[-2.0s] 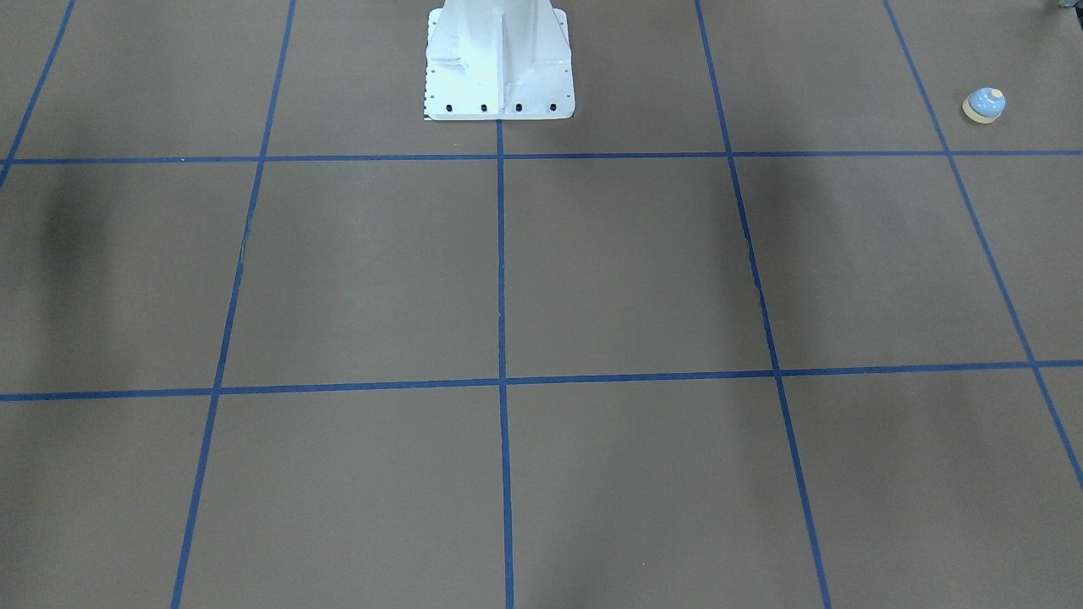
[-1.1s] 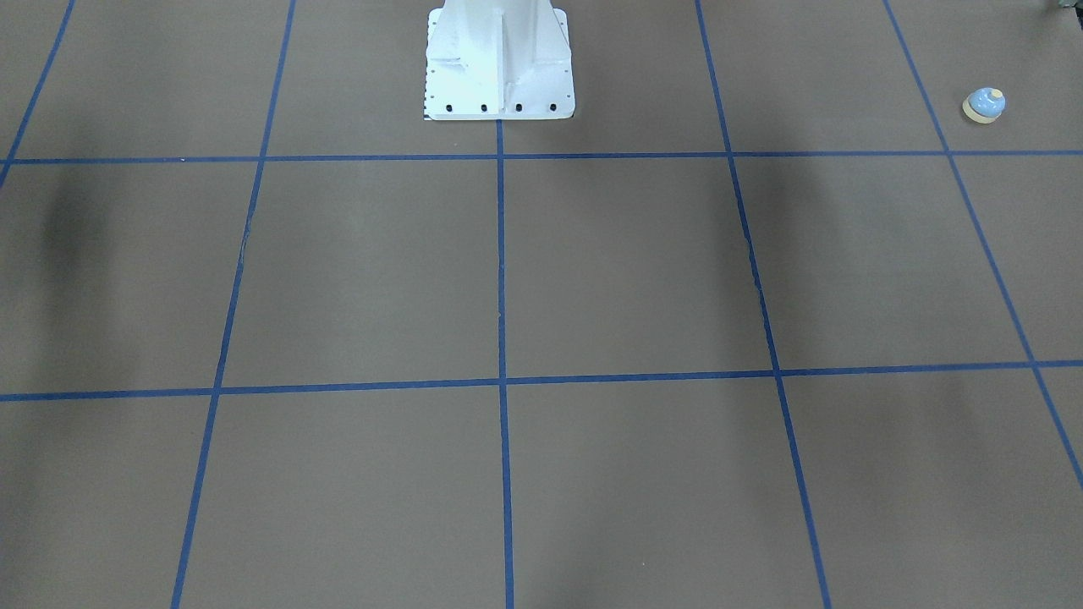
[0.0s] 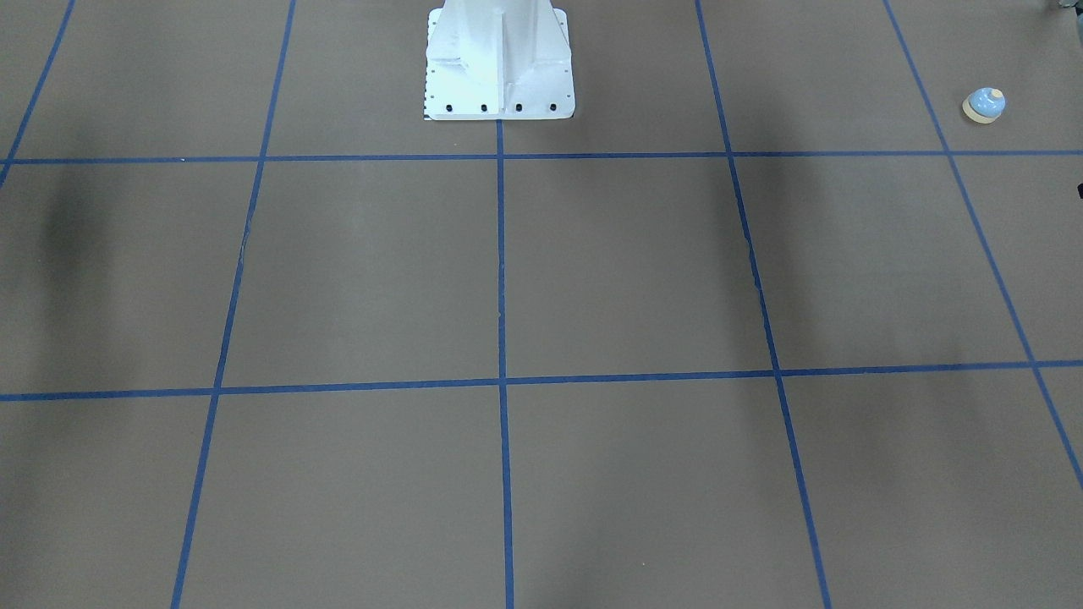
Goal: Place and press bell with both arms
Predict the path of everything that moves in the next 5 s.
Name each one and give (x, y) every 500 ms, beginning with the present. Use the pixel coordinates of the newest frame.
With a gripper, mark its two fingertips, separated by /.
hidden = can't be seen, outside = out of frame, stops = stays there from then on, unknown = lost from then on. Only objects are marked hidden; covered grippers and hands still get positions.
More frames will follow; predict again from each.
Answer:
robot's left gripper: outside/(1081, 195) outside/(1043, 177) (1068, 159)/(1014, 151) (1051, 114)/(1001, 112) (1046, 97)/(997, 89) (1041, 91)/(993, 85) (1038, 102)/(990, 97) (1032, 106)/(986, 107) (1017, 107)/(972, 108) (1013, 106)/(967, 105) (1007, 106)/(961, 104)

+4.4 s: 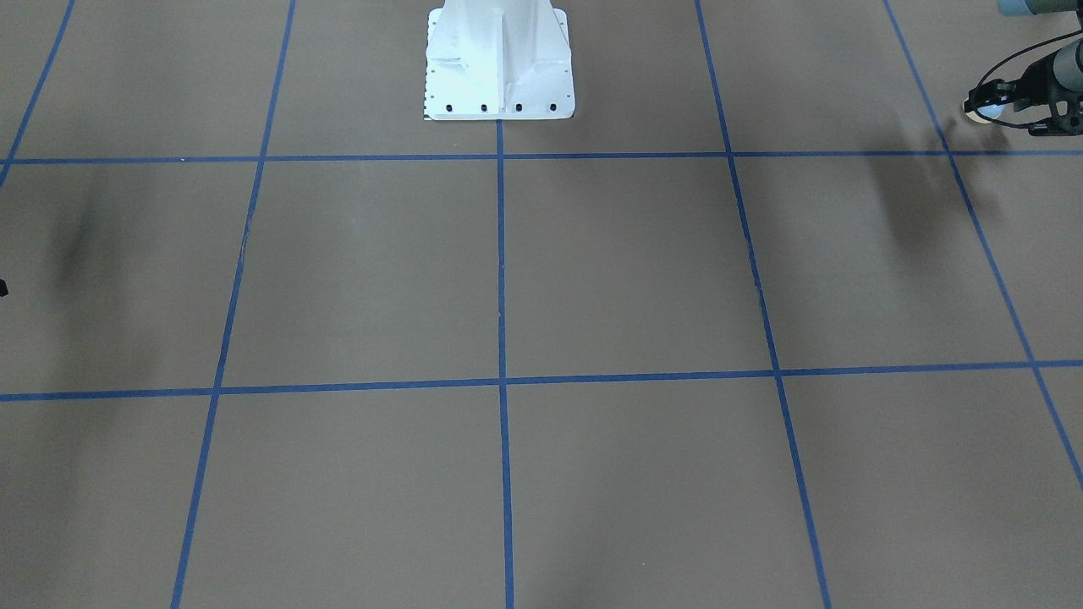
light blue bell: (985, 105) (985, 105) (985, 105) (980, 106) (965, 110) (891, 138) (792, 175) (723, 201) hidden hidden hidden
robot's left gripper: (1014, 106)/(968, 106) (1007, 106)/(962, 104) (1007, 105)/(962, 103) (1000, 106)/(963, 104) (982, 110)/(950, 107) (930, 115)/(900, 111) (834, 164)/(803, 164) (692, 203)/(655, 207) (548, 235)/(508, 243) (503, 244)/(464, 255) (511, 252)/(472, 264)

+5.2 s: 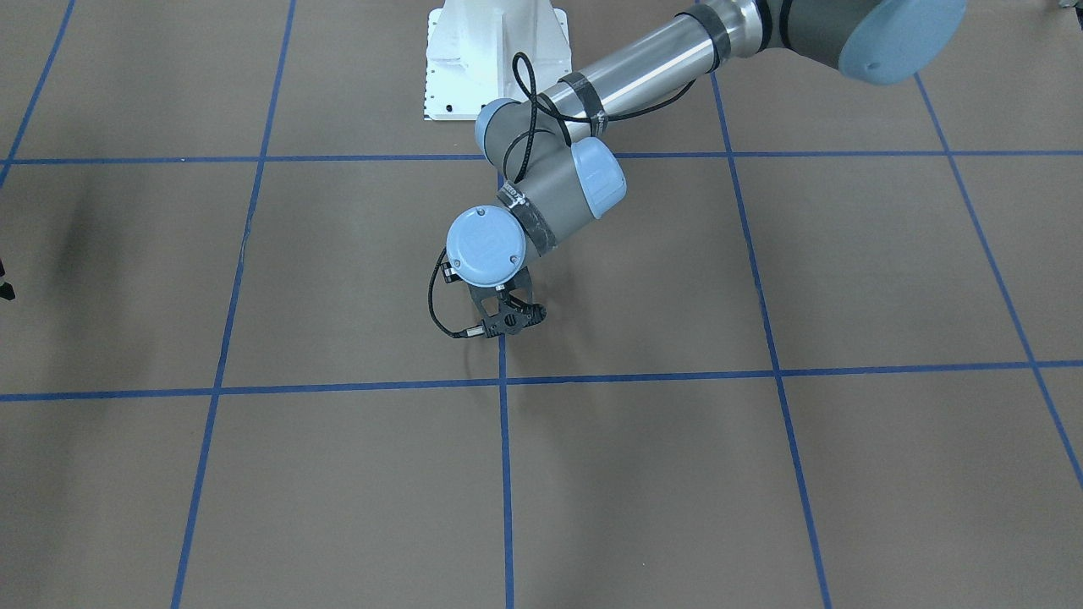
robot's left gripper: (515, 255)/(476, 266) (516, 262)/(478, 272) (521, 264)/(476, 277) (524, 266)/(471, 280) (609, 261)/(554, 273) (754, 261)/(699, 263) (804, 270)/(749, 269) (808, 270)/(753, 269) stops
robot's right gripper: (4, 283)/outside (5, 285)/outside (5, 286)/outside (7, 291)/outside (97, 308)/(24, 341) (325, 296)/(259, 316) (453, 255)/(436, 257) (486, 248)/(486, 248) (494, 260)/(494, 260) stops

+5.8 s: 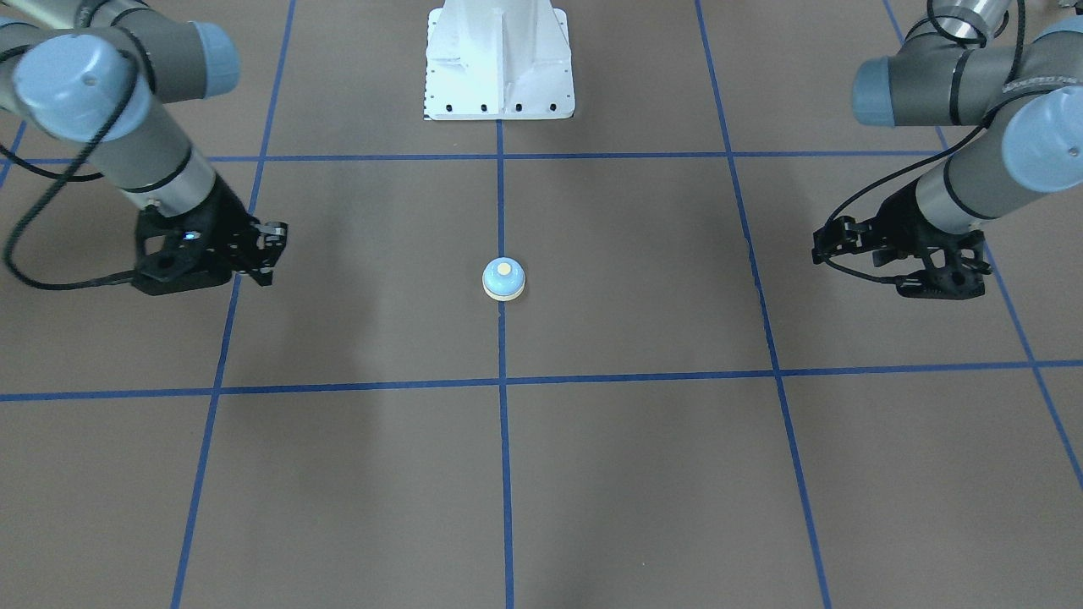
robot's left gripper: (869, 261)/(814, 258) (987, 240)/(929, 230) (1076, 224)/(1011, 211) outside/(1028, 204) outside/(1028, 203) outside/(1028, 205) outside/(1027, 192) outside/(1044, 189) outside outside outside
robot's right gripper: (271, 273)/(271, 273) (51, 277)/(51, 277) outside outside outside outside outside outside outside outside outside

